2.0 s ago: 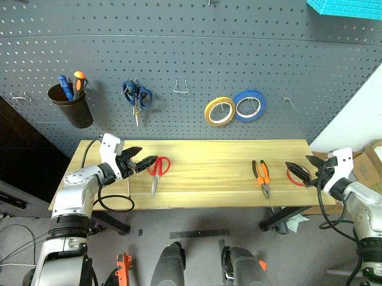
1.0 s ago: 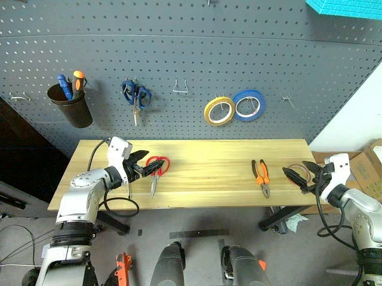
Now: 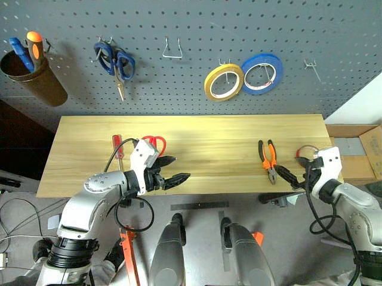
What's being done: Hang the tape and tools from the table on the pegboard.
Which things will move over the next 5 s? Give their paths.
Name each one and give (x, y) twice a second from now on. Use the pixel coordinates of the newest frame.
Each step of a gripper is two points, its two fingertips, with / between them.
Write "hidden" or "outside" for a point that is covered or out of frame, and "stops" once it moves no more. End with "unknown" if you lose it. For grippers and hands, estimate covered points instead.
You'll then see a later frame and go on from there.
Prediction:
red tape roll: (309, 157) (312, 154) (313, 154) (308, 157) (316, 142) (340, 116) (323, 99) (300, 104) (290, 104) (289, 105) (294, 100)
orange and black pliers: (269, 161) (270, 158) (271, 157) (270, 157) (272, 159) (263, 163) (258, 168) (258, 171) (258, 171) (261, 173) (264, 171)
red-handled scissors: (152, 155) (150, 153) (150, 152) (149, 151) (151, 151) (147, 161) (148, 169) (150, 171) (150, 171) (154, 170) (154, 166)
red-handled screwdriver: (119, 157) (116, 154) (116, 153) (115, 153) (118, 153) (115, 164) (118, 172) (120, 174) (121, 174) (125, 172) (125, 168)
left gripper: (177, 159)/(190, 174) (200, 175)/(211, 197) (221, 171)/(236, 193) (233, 160)/(251, 184) (238, 142)/(257, 165) (243, 117)/(263, 142) (241, 113)/(260, 136) (232, 122)/(250, 142) (227, 121)/(245, 142) (223, 122)/(242, 142) (217, 135)/(235, 155)
right gripper: (274, 166)/(296, 158) (292, 165)/(312, 161) (289, 164)/(310, 160) (297, 161)/(303, 159) (301, 146)/(307, 144) (321, 117)/(329, 117) (306, 102)/(314, 100) (285, 107)/(292, 106) (276, 107)/(283, 106) (267, 106)/(288, 102) (264, 121)/(290, 117)

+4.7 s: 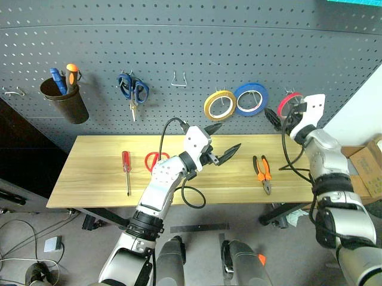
red tape roll: (291, 106) (297, 95) (302, 85) (307, 77) (310, 77) (311, 77) (311, 76) (306, 82) (305, 94) (310, 91) (315, 84)
orange and black pliers: (263, 174) (265, 169) (267, 163) (268, 160) (270, 160) (269, 159) (260, 153) (226, 132) (180, 65) (172, 36) (174, 20)
red-handled scissors: (156, 169) (153, 164) (151, 159) (150, 156) (151, 155) (151, 155) (149, 155) (150, 157) (157, 159) (157, 157) (155, 153)
red-handled screwdriver: (127, 171) (123, 166) (120, 161) (117, 157) (118, 156) (118, 156) (116, 156) (118, 158) (125, 158) (125, 155) (123, 152)
left gripper: (223, 124)/(241, 144) (213, 142)/(230, 162) (204, 161)/(219, 181) (198, 171)/(213, 192) (198, 171)/(213, 192) (198, 171)/(213, 192) (193, 160)/(208, 179) (176, 135)/(193, 151) (159, 113)/(181, 125) (150, 105)/(176, 114) (144, 101)/(173, 107)
right gripper: (264, 108)/(292, 104) (263, 129)/(289, 125) (262, 149)/(285, 146) (259, 161)/(282, 158) (258, 162)/(279, 159) (260, 163)/(276, 160) (255, 159)/(267, 155) (222, 145)/(236, 134) (176, 85)/(194, 71) (164, 52)/(184, 41) (161, 28)/(182, 21)

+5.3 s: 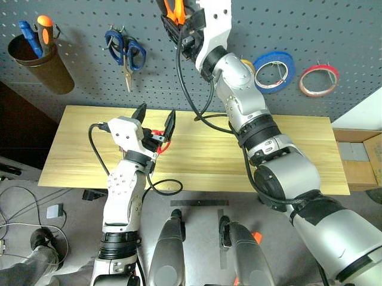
orange and black pliers: (175, 11) (184, 4) (181, 7) (175, 17) (176, 26) (176, 27) (175, 27) (180, 27) (176, 27) (178, 27) (175, 27)
left gripper: (146, 103)/(174, 110) (147, 104)/(176, 110) (147, 105)/(176, 110) (147, 105)/(176, 111) (147, 105)/(176, 111) (141, 109)/(168, 114) (137, 121)/(163, 125) (140, 153)/(166, 159) (140, 157)/(165, 162) (140, 155)/(165, 160) (140, 155)/(159, 157)
right gripper: (161, 16)/(183, 11) (168, 5)/(190, 3) (166, 6)/(188, 5) (161, 22)/(182, 21) (152, 32)/(189, 29) (183, 68)/(215, 55) (189, 111)/(218, 95) (179, 191)/(194, 165) (183, 160)/(202, 141) (186, 159)/(207, 141) (187, 159)/(208, 141)

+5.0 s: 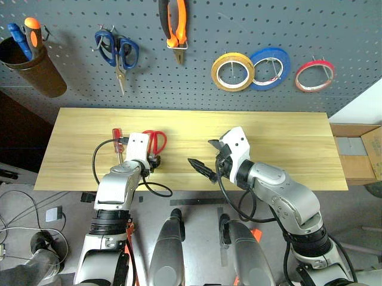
red-handled scissors: (152, 151) (147, 151) (156, 135) (173, 124) (171, 124) (173, 124) (173, 124) (173, 125) (167, 127) (158, 116) (149, 106)
left gripper: (140, 155)/(159, 157) (143, 156)/(150, 156) (145, 148)/(151, 147) (144, 139)/(151, 139) (157, 127)/(180, 131) (157, 131)/(179, 135) (158, 131)/(179, 135) (161, 133)/(172, 136) (158, 132)/(166, 133) (150, 122)/(159, 125) (142, 113)/(151, 116)
right gripper: (187, 159)/(208, 141) (190, 156)/(210, 139) (196, 152)/(216, 136) (201, 141)/(221, 125) (202, 147)/(222, 131) (204, 148)/(224, 133) (204, 149)/(224, 134) (204, 149)/(225, 134) (205, 147)/(226, 133) (204, 138)/(225, 123) (203, 128)/(224, 113)

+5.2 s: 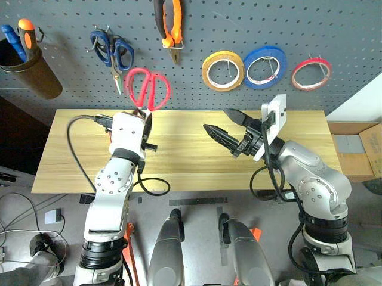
red tape roll: (311, 74) (315, 75) (318, 77) (318, 77) (318, 77) (317, 77) (315, 77) stops
orange and black pliers: (171, 28) (175, 27) (179, 27) (180, 27) (180, 27) (180, 27) (179, 28) stops
red-handled scissors: (146, 101) (124, 72) (110, 62) (106, 67) (110, 70) (119, 70) (118, 64) (117, 61) (120, 61) (119, 61) (115, 61)
red-handled screwdriver: (115, 153) (119, 151) stops
left gripper: (138, 110)/(149, 112) (114, 85)/(131, 89) (100, 76)/(119, 82) (98, 81)/(115, 85) (103, 83)/(118, 86) (112, 81)/(126, 83) (106, 90)/(126, 91) (94, 126)/(124, 126) (97, 147)/(127, 148) (107, 144)/(135, 145) (116, 143)/(130, 144)
right gripper: (203, 125)/(224, 110) (200, 117)/(222, 101) (199, 108)/(221, 91) (198, 98)/(220, 81) (198, 97)/(221, 80) (198, 97)/(222, 80) (200, 100)/(223, 83) (202, 106)/(225, 88) (195, 134)/(215, 113) (187, 171)/(201, 145) (186, 172)/(200, 145)

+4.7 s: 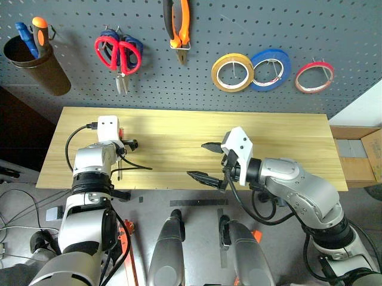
red tape roll: (314, 77) (312, 76) (315, 80) (314, 94) (313, 107) (310, 118) (307, 117) (302, 104) (299, 91) (302, 90) (304, 88)
orange and black pliers: (178, 28) (176, 28) (183, 30) (193, 45) (203, 60) (211, 73) (207, 74) (192, 61) (179, 48) (180, 44) (180, 41)
red-handled scissors: (118, 61) (113, 61) (124, 62) (138, 72) (152, 82) (163, 91) (159, 92) (142, 85) (128, 76) (127, 73) (124, 71)
red-handled screwdriver: (120, 151) (122, 153) (132, 132) (105, 94) (79, 55) (61, 24) (78, 30) (69, 22) (51, 17) (40, 31) (35, 39)
left gripper: (110, 142)/(136, 144) (119, 144)/(127, 144) (128, 122)/(137, 122) (96, 79)/(108, 79) (64, 36)/(78, 35) (43, 1)/(60, 0) (67, 9)/(79, 6) (62, 6)/(74, 4) (44, 4)/(57, 2) (28, 11)/(40, 8) (20, 16)/(32, 14)
right gripper: (186, 172)/(201, 145) (185, 172)/(200, 145) (189, 164)/(202, 137) (187, 150)/(200, 123) (185, 137)/(198, 109) (183, 126)/(196, 97) (182, 133)/(199, 103) (185, 133)/(205, 107) (189, 134)/(210, 111) (189, 136)/(210, 114) (189, 138)/(210, 116)

